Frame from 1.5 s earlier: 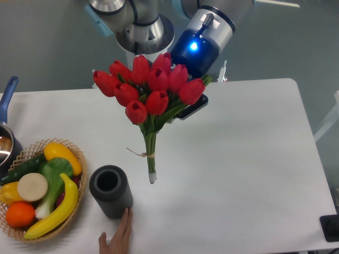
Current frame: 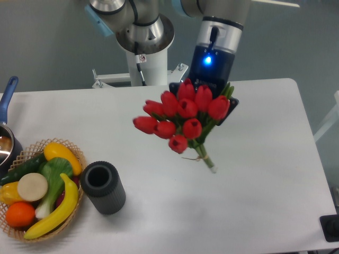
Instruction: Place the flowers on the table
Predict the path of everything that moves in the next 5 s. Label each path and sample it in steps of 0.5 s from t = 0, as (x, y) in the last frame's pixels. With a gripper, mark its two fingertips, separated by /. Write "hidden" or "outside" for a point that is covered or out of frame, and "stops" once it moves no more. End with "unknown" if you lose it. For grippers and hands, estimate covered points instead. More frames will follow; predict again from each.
bouquet of red tulips: (186, 121) (191, 135) (194, 150) (189, 165) (186, 174) (185, 181) (186, 188) (188, 194) stops
gripper: (201, 142)/(182, 136) (217, 142)/(202, 137) (213, 151)/(201, 145) (207, 166)/(196, 158) (203, 174)/(193, 165) (199, 180)/(190, 171) (197, 182)/(187, 173) (205, 187)/(185, 168) (216, 175)/(188, 159) (229, 142)/(203, 124) (238, 128)/(214, 110)

